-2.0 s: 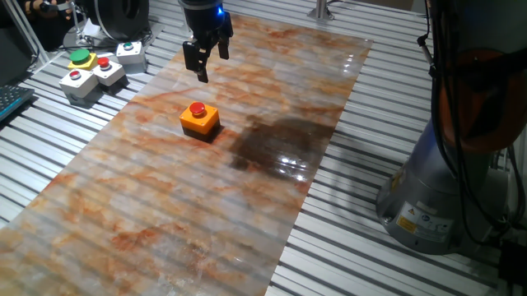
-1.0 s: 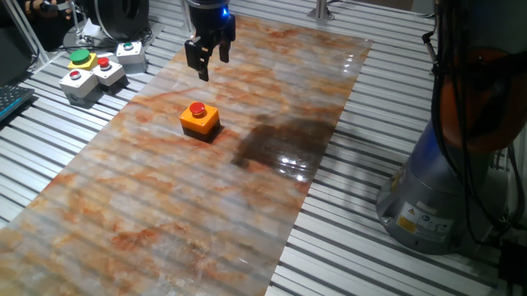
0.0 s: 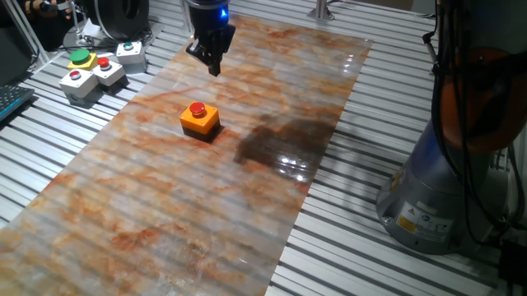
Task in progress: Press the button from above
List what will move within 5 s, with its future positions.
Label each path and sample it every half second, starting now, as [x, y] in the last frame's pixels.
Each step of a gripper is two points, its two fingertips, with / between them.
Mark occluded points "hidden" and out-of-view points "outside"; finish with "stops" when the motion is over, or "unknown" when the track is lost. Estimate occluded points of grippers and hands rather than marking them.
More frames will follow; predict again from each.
gripper: [213, 74]/[216, 72] [215, 73]/[215, 73] [211, 69]/[211, 69] [203, 66]/[203, 66] [197, 62]/[197, 62] [194, 64]/[194, 64] [194, 70]/[194, 70] [191, 72]/[191, 72] [191, 76]/[191, 76] [191, 80]/[191, 80] [191, 83]/[191, 83]

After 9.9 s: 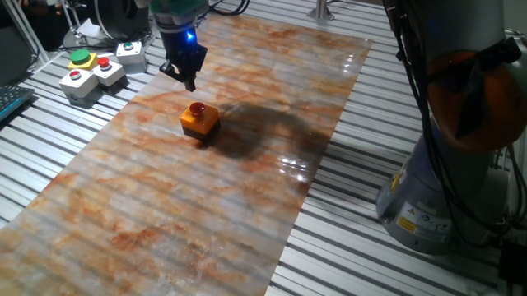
gripper: [190, 89]/[190, 89] [191, 89]/[191, 89] [191, 89]/[191, 89] [191, 89]/[191, 89] [190, 88]/[190, 88] [189, 90]/[189, 90] [189, 92]/[189, 92] [193, 97]/[193, 97] [194, 99]/[194, 99] stops

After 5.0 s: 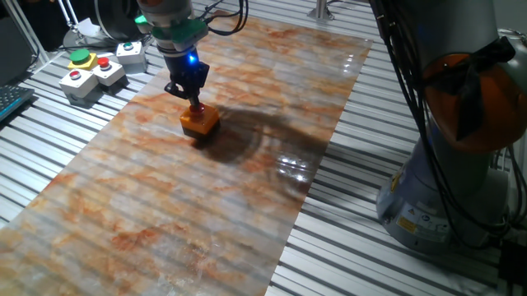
gripper: [195, 104]/[195, 104] [195, 107]/[195, 107] [196, 107]/[196, 107] [194, 101]/[194, 101] [192, 97]/[192, 97] [191, 94]/[191, 94] [190, 91]/[190, 91] [191, 90]/[191, 90] stops

